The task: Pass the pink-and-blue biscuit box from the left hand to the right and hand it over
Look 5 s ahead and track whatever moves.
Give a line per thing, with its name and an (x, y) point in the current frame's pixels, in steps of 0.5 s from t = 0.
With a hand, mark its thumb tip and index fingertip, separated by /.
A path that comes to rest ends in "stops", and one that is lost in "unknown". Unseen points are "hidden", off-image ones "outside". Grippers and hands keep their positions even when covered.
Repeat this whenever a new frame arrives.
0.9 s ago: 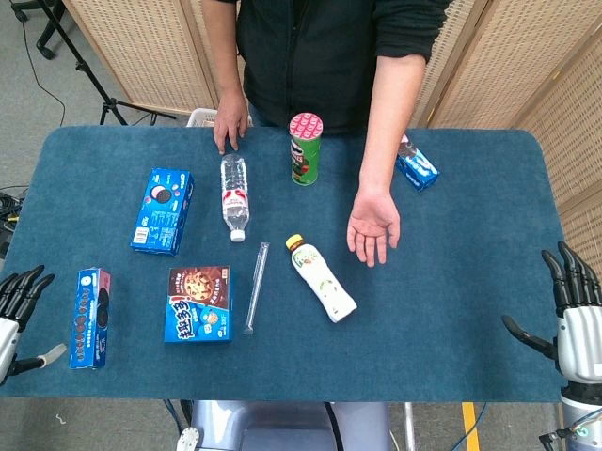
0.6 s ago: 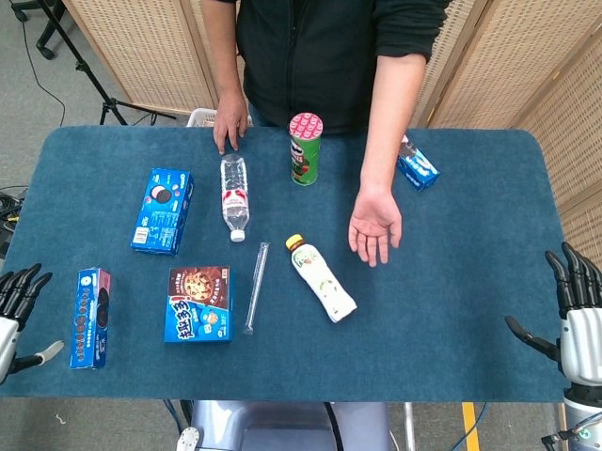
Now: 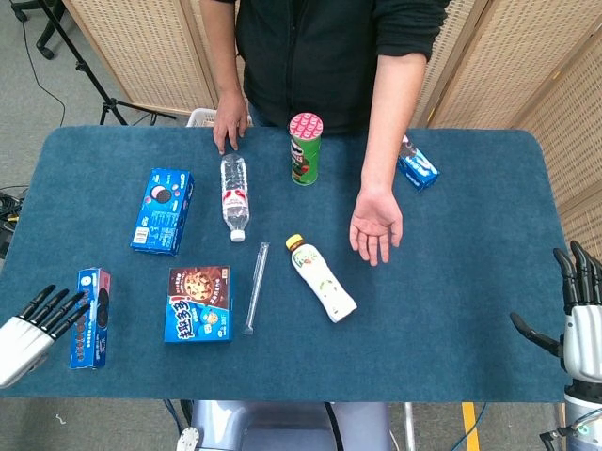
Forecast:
pink-and-blue biscuit box: (90, 318) (90, 318) (81, 321) (108, 294) (213, 284) (290, 300) (318, 304) (293, 317) (286, 320) stops
left robot hand: (62, 357)/(88, 306) (79, 355)/(122, 316) (83, 354)/(118, 330) (108, 335)/(140, 314) (206, 331)/(241, 314) (284, 344)/(318, 333) (312, 349)/(354, 332) (287, 331)/(328, 304) (199, 319)/(220, 271) (119, 319)/(114, 256) (97, 316)/(84, 250)
right robot hand: (512, 314)/(555, 250) (513, 314)/(557, 249) (513, 314)/(557, 248) (512, 315)/(556, 248) (510, 313)/(553, 248) (513, 310)/(556, 246) (514, 310)/(558, 245) (508, 313)/(546, 247) (500, 321)/(513, 258) (452, 329)/(431, 298) (380, 346)/(358, 335)

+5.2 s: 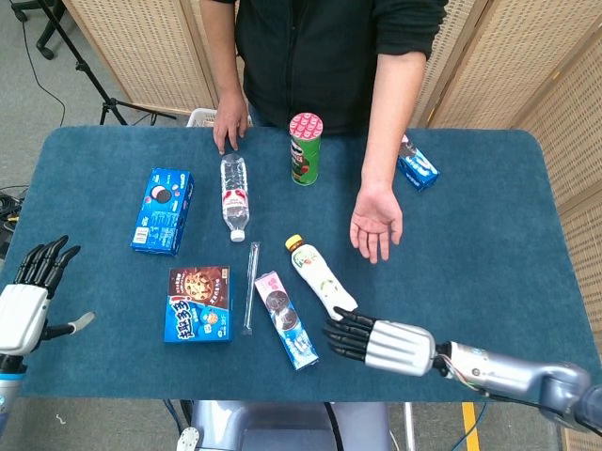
pink-and-blue biscuit box: (286, 320) (286, 320) (286, 320) (287, 320) (289, 317) (290, 308) (300, 275) (334, 231) (361, 218) stops
right robot hand: (350, 353)/(331, 349) (310, 361)/(286, 362) (306, 358)/(274, 360) (308, 353)/(274, 357) (313, 343)/(283, 355) (321, 338)/(289, 354) (344, 306)/(302, 332) (379, 257)/(335, 283) (401, 242)/(361, 264) (400, 229)/(346, 251) (427, 227)/(376, 230)

